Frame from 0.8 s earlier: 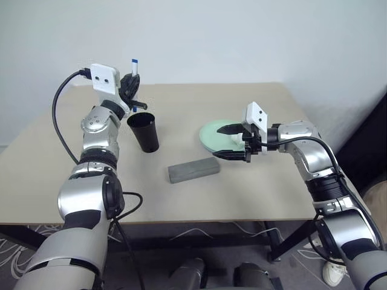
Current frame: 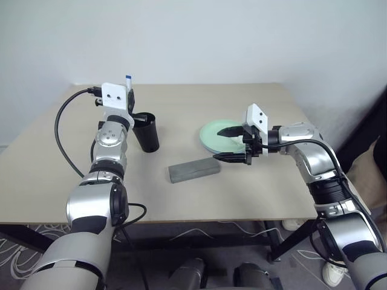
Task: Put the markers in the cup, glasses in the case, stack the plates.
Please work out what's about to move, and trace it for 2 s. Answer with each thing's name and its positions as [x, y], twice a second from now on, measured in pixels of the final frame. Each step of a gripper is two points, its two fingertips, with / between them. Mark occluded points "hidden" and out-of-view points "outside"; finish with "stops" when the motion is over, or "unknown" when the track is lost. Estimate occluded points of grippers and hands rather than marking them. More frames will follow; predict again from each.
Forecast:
white marker with blue ends: [130, 100] [134, 102] [144, 112] [150, 132] [147, 132]
left gripper: [125, 89]/[132, 89] [128, 90]/[136, 90] [128, 91]/[142, 92] [128, 91]/[146, 94] [134, 88]/[150, 92]

